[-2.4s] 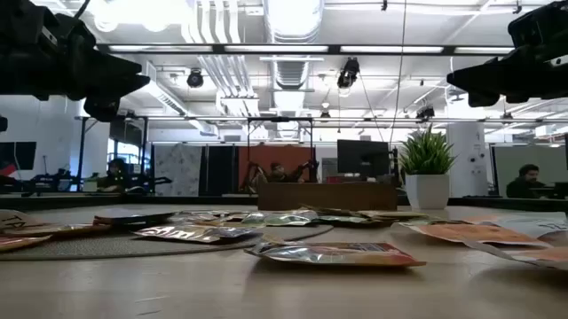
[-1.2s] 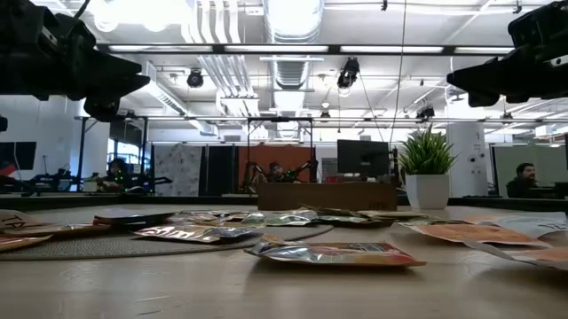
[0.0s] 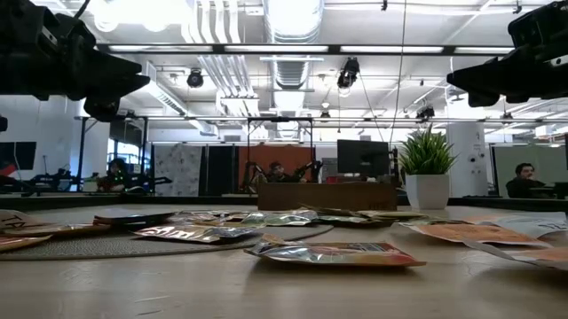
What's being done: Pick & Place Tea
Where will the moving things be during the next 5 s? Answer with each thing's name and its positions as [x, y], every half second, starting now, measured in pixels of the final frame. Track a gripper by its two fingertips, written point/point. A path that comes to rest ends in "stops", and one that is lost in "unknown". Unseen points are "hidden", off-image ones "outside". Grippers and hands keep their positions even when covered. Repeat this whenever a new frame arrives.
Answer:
robot's left gripper: [149, 94]/[143, 84] [149, 94]/[143, 84] [149, 94]/[143, 84] [149, 94]/[143, 84] [152, 78]/[150, 60] [152, 72]/[149, 53] [153, 75]/[151, 57] [153, 80]/[152, 63] [153, 97]/[153, 79] [154, 101]/[154, 84] [154, 101]/[154, 84]
robot's right gripper: [453, 78]/[448, 80] [453, 75]/[449, 81] [451, 76]/[449, 85] [438, 82]/[438, 91] [428, 61]/[427, 69] [419, 78]/[419, 85] [402, 66]/[404, 84] [498, 139]/[515, 153] [544, 183]/[566, 195] [534, 214]/[548, 222] [531, 225]/[535, 227]

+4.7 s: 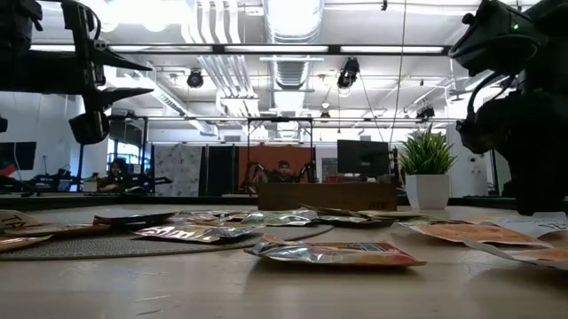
white and orange Tazo tea packet: [519, 225] [507, 222] [437, 183] [367, 144] [365, 158] [363, 173] [360, 180] [358, 186] stops
robot's left gripper: [154, 101]/[154, 84] [154, 101]/[154, 84] [154, 102]/[155, 85] [154, 103]/[155, 86] [154, 107]/[155, 90] [154, 107]/[155, 90] [154, 107]/[155, 90] [154, 107]/[155, 90] [154, 107]/[156, 90] [154, 110]/[156, 94] [153, 113]/[155, 97]
robot's right gripper: [535, 224]/[547, 230] [524, 221]/[524, 221] [434, 143]/[434, 143] [370, 132]/[370, 132] [359, 154]/[359, 154] [363, 161]/[363, 161] [362, 167]/[362, 167] [359, 154]/[359, 149] [374, 125]/[378, 132] [417, 141]/[419, 148] [487, 155]/[479, 160]

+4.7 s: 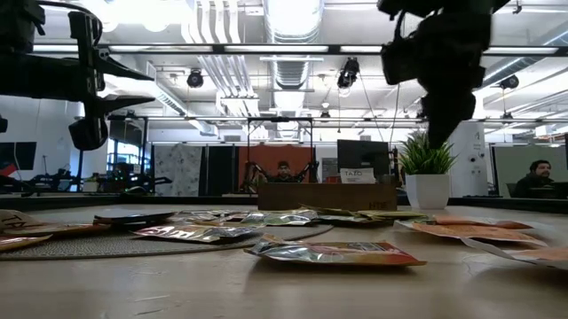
white and orange Tazo tea packet: [480, 224] [480, 224] [485, 224] [464, 221] [443, 217] [396, 158] [338, 95] [301, 61] [285, 43] [278, 33] [276, 30]
orange paper tea packet: [473, 234] [473, 234] [473, 234] [454, 234] [435, 234] stops
robot's left gripper: [154, 110]/[156, 94] [153, 114]/[155, 97] [152, 115]/[154, 98] [151, 115]/[152, 98] [150, 117]/[151, 100] [153, 104]/[153, 87] [172, 63]/[172, 51] [209, 53]/[214, 54] [248, 34]/[255, 37] [266, 26]/[274, 28] [264, 32]/[273, 35]
robot's right gripper: [437, 142]/[437, 149] [524, 180]/[508, 182] outside/[528, 207] [514, 234]/[490, 215] [474, 239]/[471, 233] [414, 156]/[414, 156] [330, 64]/[330, 65] [303, 52]/[303, 52] [288, 28]/[288, 28] [285, 19]/[285, 19] [282, 18]/[282, 18]

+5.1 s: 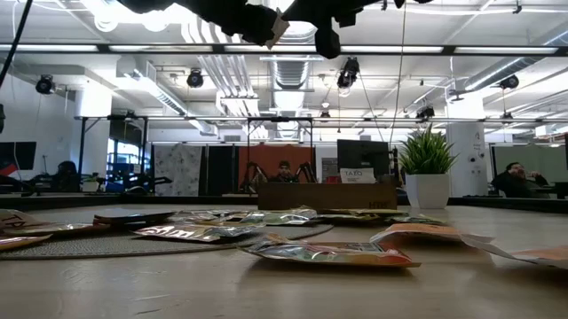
white and orange Tazo tea packet: [276, 29] [275, 40] [267, 54] [277, 57] [284, 67] [285, 72] [285, 75] [295, 79] [333, 93] [347, 140] [354, 160]
robot's left gripper: [264, 32]/[271, 35] [269, 39]/[269, 39] [260, 58]/[260, 58] [275, 54]/[275, 54] [276, 71]/[276, 71] [277, 72]/[277, 72] [277, 71]/[277, 71] [279, 72]/[282, 65] [257, 52]/[262, 43] [257, 46]/[263, 34] [256, 46]/[263, 34]
robot's right gripper: [281, 19]/[281, 19] [282, 29]/[282, 30] [299, 19]/[306, 32] [325, 27]/[329, 37] [298, 38]/[301, 46] [281, 45]/[283, 52] [279, 54]/[280, 57] [286, 59]/[286, 59] [337, 78]/[337, 78] [352, 132]/[352, 132] [352, 158]/[352, 158]

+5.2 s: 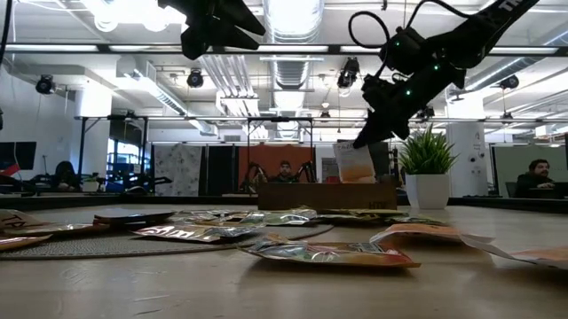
white and orange Tazo tea packet: [355, 161] [363, 177] [363, 179] [361, 185] stops
white and orange Tazo tea packet: [11, 221] [11, 221] [11, 221] [11, 221] [11, 221] [11, 221] [11, 221] [10, 222] [7, 222] [18, 199] [94, 111]
robot's left gripper: [256, 46]/[263, 34] [255, 48]/[262, 37] [255, 48]/[262, 37] [255, 48]/[262, 37] [247, 61]/[254, 51] [147, 134]/[150, 123] [27, 148]/[4, 129] [15, 204]/outside [8, 224]/outside [8, 200]/[8, 200] [117, 53]/[117, 53]
robot's right gripper: [353, 149]/[353, 149] [360, 166]/[360, 166] [363, 171]/[364, 171] [362, 164]/[364, 164] [360, 144]/[360, 144] [354, 124]/[353, 126] [360, 131]/[359, 133] [361, 132]/[360, 135] [361, 132]/[360, 134] [354, 128]/[353, 130] [326, 105]/[326, 109]

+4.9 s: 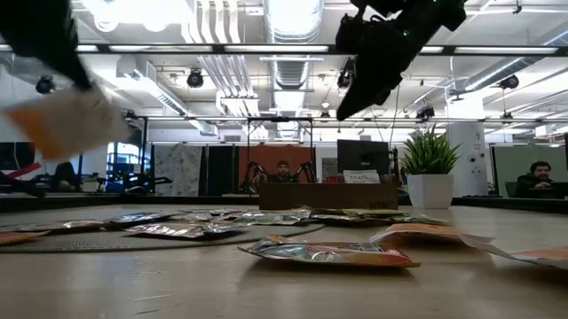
white and orange Tazo tea packet: [68, 123] [195, 65] [245, 79] [258, 80] [261, 82] [265, 85] [322, 125] [348, 148] [363, 165] [366, 173] [363, 183]
robot's left gripper: [92, 85]/[92, 85] [197, 34]/[197, 34] [245, 58]/[245, 58] [255, 50]/[255, 50] [254, 52]/[254, 52] [255, 53]/[255, 53] [234, 92]/[240, 82] stops
robot's right gripper: [337, 115]/[337, 119] [294, 39]/[294, 46] [288, 44]/[285, 55] [270, 54]/[266, 61] [272, 62]/[270, 66] [272, 66]/[272, 66] [326, 111]/[326, 112] [363, 137]/[363, 137] [372, 162]/[372, 162] [364, 163]/[364, 163] [361, 163]/[361, 163]

